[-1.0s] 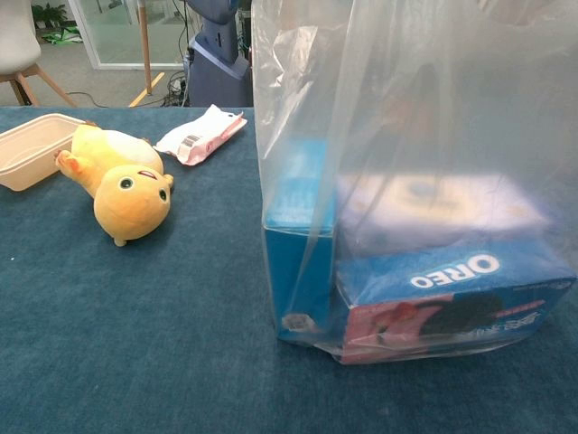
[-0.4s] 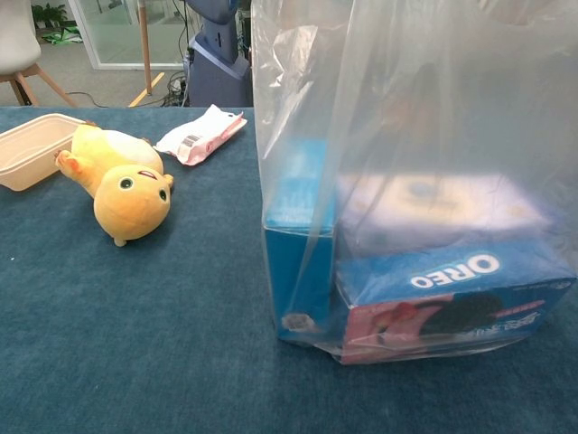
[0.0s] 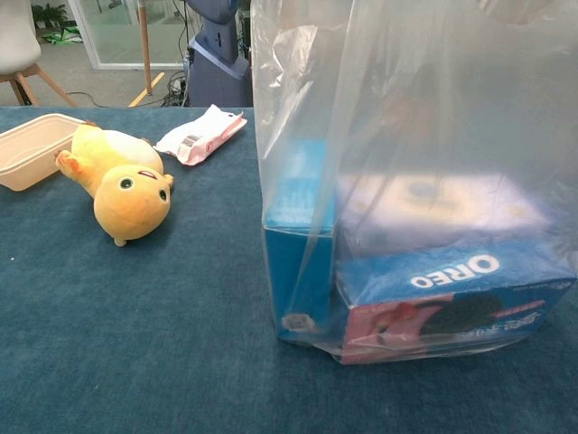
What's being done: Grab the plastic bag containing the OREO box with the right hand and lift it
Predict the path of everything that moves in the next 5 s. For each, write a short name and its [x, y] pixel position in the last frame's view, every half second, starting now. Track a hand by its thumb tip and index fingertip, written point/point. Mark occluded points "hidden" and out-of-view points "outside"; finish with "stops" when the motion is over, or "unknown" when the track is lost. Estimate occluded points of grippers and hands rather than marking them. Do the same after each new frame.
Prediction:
clear plastic bag with OREO box and other packages: [417, 179] [417, 179] [418, 179] [422, 182] [420, 183] [407, 181] [385, 180] [386, 183] [377, 185] [372, 190] [379, 194]
black right robot hand: outside outside outside outside outside [397, 11]/[397, 0] outside [332, 14]/[335, 0] [313, 10]/[318, 0] [327, 4]/[336, 0] [335, 0]/[347, 0]

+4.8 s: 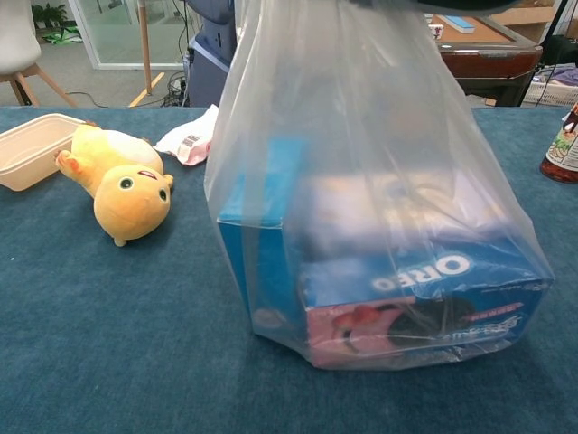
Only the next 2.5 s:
clear plastic bag with OREO box and other packages: [371, 193] [392, 195] [385, 196] [344, 182] [316, 158] [334, 112]
black right robot hand: [341, 0]/[352, 0] [325, 1]/[339, 0] [234, 42]/[224, 1] outside outside outside

